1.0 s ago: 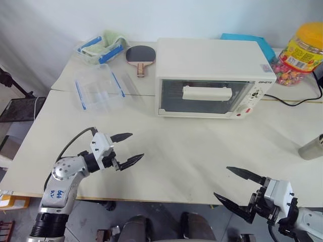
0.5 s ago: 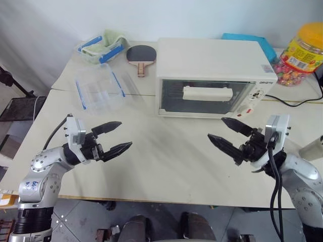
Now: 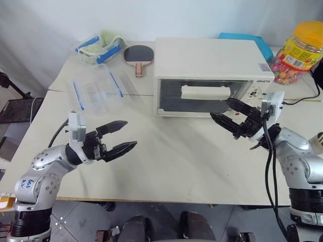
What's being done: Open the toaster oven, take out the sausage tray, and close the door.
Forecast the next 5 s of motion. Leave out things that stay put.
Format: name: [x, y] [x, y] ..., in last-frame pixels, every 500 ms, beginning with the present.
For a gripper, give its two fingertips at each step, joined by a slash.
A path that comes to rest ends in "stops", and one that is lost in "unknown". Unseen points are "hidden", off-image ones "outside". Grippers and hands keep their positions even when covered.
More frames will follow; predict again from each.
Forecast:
glass toaster oven door: [200, 96] [200, 118] [202, 122] [195, 134] [193, 137] [193, 137] [190, 135] [187, 133] [192, 132] stops
ridged metal tray: [193, 85] [191, 86] [196, 87] [194, 86] [193, 86] [193, 86] [191, 86] [190, 85] [194, 107] [197, 124] [183, 117]
red sausage: hidden [187, 85] [192, 86] [190, 86] [189, 86] [189, 85] [187, 84] [186, 84] [191, 105] [194, 120] [180, 115]
left gripper: [128, 122]/[137, 142] [134, 109]/[141, 120] [163, 106]/[164, 110] [169, 127]/[170, 129] [162, 129]/[166, 135] [146, 119]/[157, 133] [147, 106]/[161, 120] [161, 81]/[175, 95] [157, 91]/[172, 103] [149, 118]/[157, 122] [164, 116]/[161, 119]
right gripper: [226, 101]/[210, 113] [220, 130]/[206, 150] [223, 133]/[209, 154] [272, 143]/[249, 161] [245, 108]/[223, 128] [205, 87]/[194, 100] [195, 90]/[195, 94] [193, 92]/[193, 95] [196, 114]/[197, 117] [199, 131]/[200, 134] [187, 124]/[188, 127]

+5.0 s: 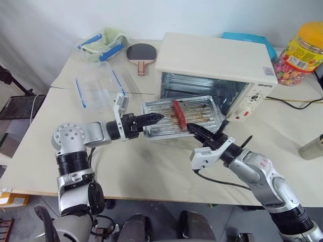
glass toaster oven door: [191, 131] [191, 131] [191, 132] [190, 133] [192, 131] [200, 114] [210, 96] [213, 96] [207, 95] [210, 95] [206, 95]
ridged metal tray: [183, 117] [181, 119] [158, 123] [125, 130] [108, 129] [107, 131] [129, 133] [163, 134] [172, 151] [191, 154] [187, 153]
red sausage: [180, 115] [176, 117] [173, 119] [139, 119] [121, 121] [120, 125] [143, 130] [178, 133] [183, 152] [211, 168] [206, 160]
left gripper: [164, 116]/[161, 119] [163, 119]/[160, 122] [140, 125]/[138, 127] [113, 137]/[112, 140] [100, 139]/[99, 142] [100, 141]/[100, 144] [120, 140]/[119, 143] [151, 138]/[149, 141] [156, 152]/[153, 154] [175, 152]/[172, 153] [170, 148]/[168, 150]
right gripper: [187, 124]/[188, 127] [185, 126]/[186, 129] [216, 123]/[206, 140] [243, 146]/[243, 148] [227, 146]/[228, 148] [229, 135]/[230, 137] [242, 135]/[239, 144] [252, 156]/[242, 183] [248, 162]/[238, 191] [248, 164]/[239, 195] [250, 165]/[241, 194]

